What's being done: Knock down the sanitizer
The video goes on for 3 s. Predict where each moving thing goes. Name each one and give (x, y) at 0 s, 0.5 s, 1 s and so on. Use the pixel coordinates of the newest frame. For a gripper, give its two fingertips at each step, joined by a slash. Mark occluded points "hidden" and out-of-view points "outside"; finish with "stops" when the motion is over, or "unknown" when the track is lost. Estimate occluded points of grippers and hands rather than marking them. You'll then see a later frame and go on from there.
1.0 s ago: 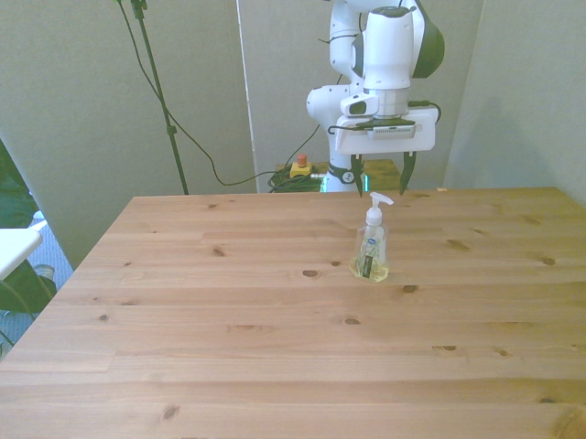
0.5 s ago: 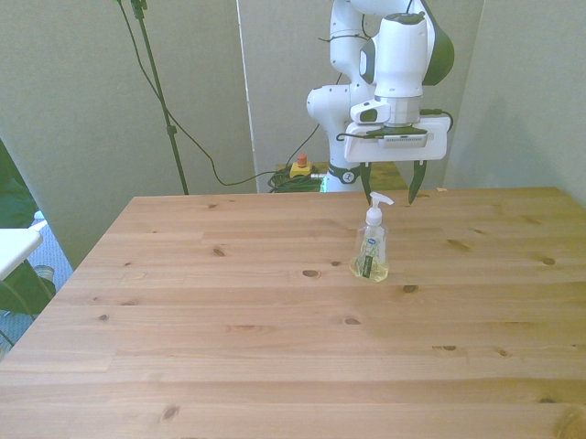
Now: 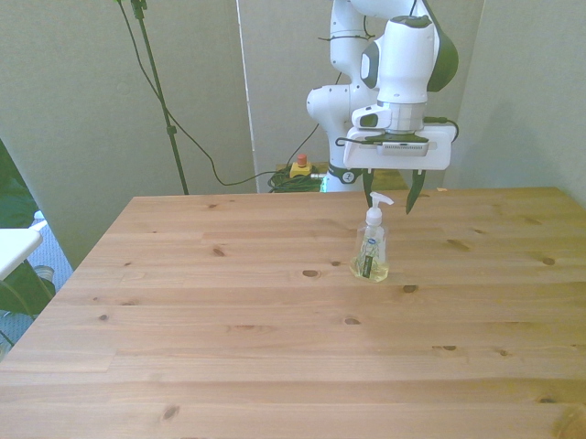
clear sanitizer pump bottle: (371, 245) (371, 245) (365, 269) (360, 292) (356, 308) (355, 311) (355, 313)
robot gripper: (370, 209)/(407, 214) (373, 214)/(395, 219) (367, 230)/(382, 233) (362, 246)/(369, 247) (354, 260)/(357, 261) (341, 274)/(345, 274) (330, 276)/(345, 279)

